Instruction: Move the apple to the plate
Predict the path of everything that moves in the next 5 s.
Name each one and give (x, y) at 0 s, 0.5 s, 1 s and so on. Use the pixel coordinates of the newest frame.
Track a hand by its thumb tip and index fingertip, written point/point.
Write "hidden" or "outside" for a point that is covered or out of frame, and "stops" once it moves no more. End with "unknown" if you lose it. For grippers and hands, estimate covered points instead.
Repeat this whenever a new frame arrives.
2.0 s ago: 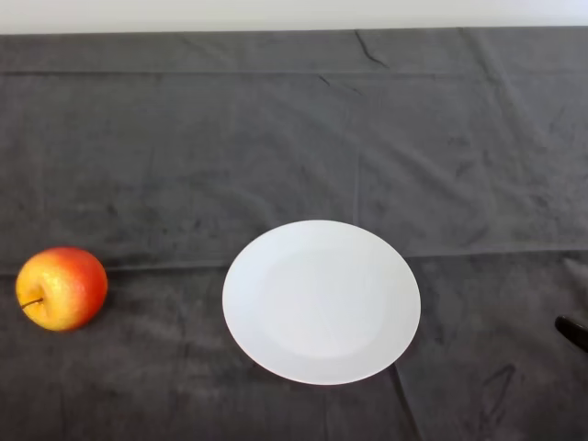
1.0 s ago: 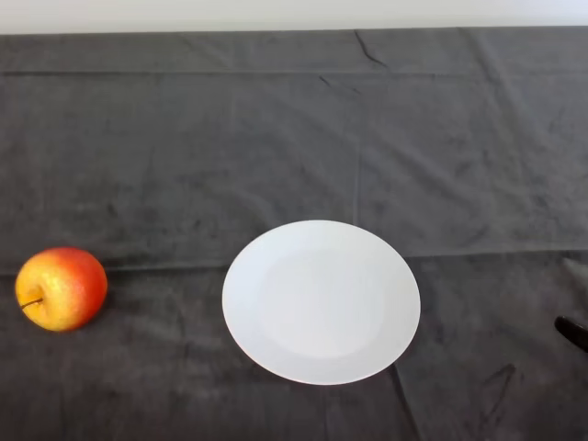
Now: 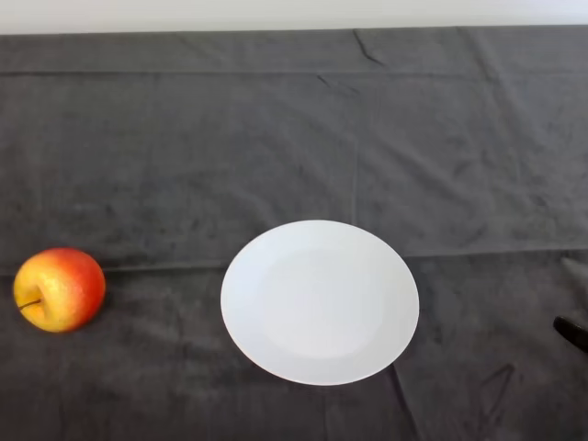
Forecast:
red and yellow apple: (62, 289) (62, 289) (62, 289) (62, 289) (62, 289) (62, 289) (62, 289) (57, 284) (55, 274) (136, 220) (210, 211)
left robot hand: outside outside (46, 174)/(0, 51) (161, 179)/(0, 44) (193, 283)/(115, 108) (163, 304)/(122, 124) (137, 336)/(117, 153) (87, 339)/(89, 175) (78, 322)/(97, 240) (160, 269)/(175, 179) (241, 258)/(253, 164)

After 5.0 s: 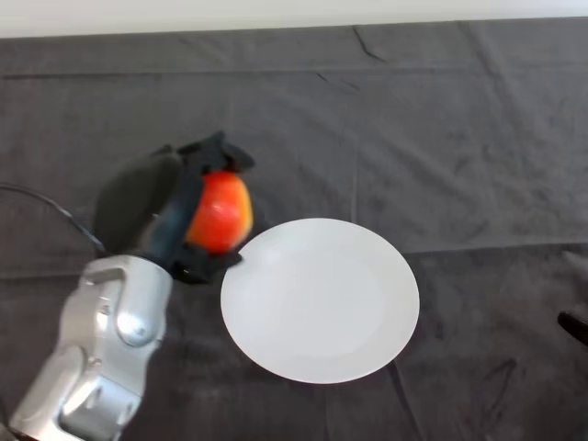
red and yellow apple: (210, 211) (275, 262) (287, 299) (286, 308) (318, 294) (345, 264) (301, 279) (266, 270) (312, 277) (333, 263) (306, 279)
left robot hand: (241, 258)/(253, 164) (302, 312)/(322, 219) (306, 353)/(341, 265) (303, 363)/(339, 277) (300, 361)/(327, 212) (252, 321)/(249, 132) (119, 259)/(50, 68) outside outside outside outside

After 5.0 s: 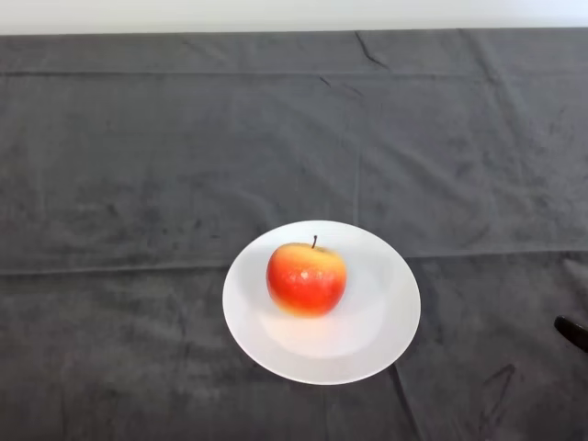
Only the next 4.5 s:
red and yellow apple: (306, 279) (295, 282) (284, 265) (279, 278) (274, 266) (275, 270) (280, 274) (277, 269) stops

